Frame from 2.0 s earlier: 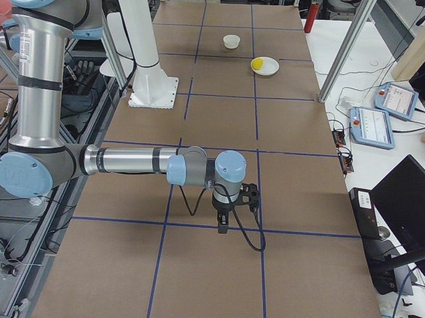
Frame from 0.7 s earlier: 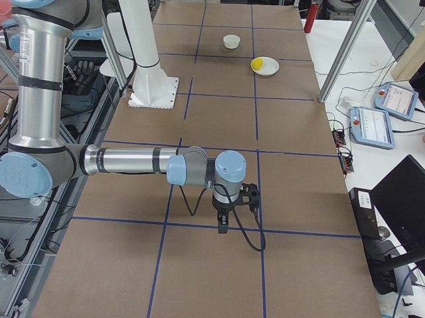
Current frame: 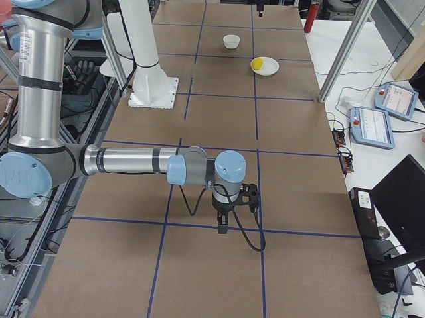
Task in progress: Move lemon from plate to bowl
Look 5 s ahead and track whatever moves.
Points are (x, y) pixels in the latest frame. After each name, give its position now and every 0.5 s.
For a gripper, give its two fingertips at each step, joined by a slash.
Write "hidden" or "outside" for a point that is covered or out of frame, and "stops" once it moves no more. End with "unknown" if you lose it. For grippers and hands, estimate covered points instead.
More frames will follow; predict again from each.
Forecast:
yellow lemon: (257, 64) (257, 64) (257, 64) (257, 64) (257, 64) (256, 64) (255, 55) (254, 44) (252, 35) (245, 31) (239, 28)
robot's left gripper: (258, 14)/(259, 19) (261, 33)/(269, 38) (261, 49)/(271, 54) (258, 58)/(269, 64) (253, 62)/(263, 68) (252, 64)/(261, 69) (253, 64)/(260, 68) (256, 52)/(263, 55) (249, 35)/(251, 39) (238, 27)/(238, 32) (236, 30)/(237, 35)

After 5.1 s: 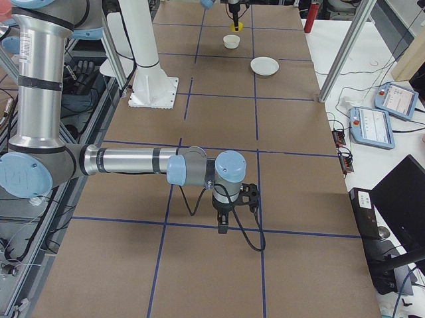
yellow lemon: (237, 26) (234, 33) (232, 37) (232, 39) stops
robot's left gripper: (236, 32)/(236, 37) (233, 37)/(233, 41) (230, 39)/(230, 43) (229, 37)/(229, 44) (235, 28)/(233, 34) (239, 5)/(236, 12) outside stops

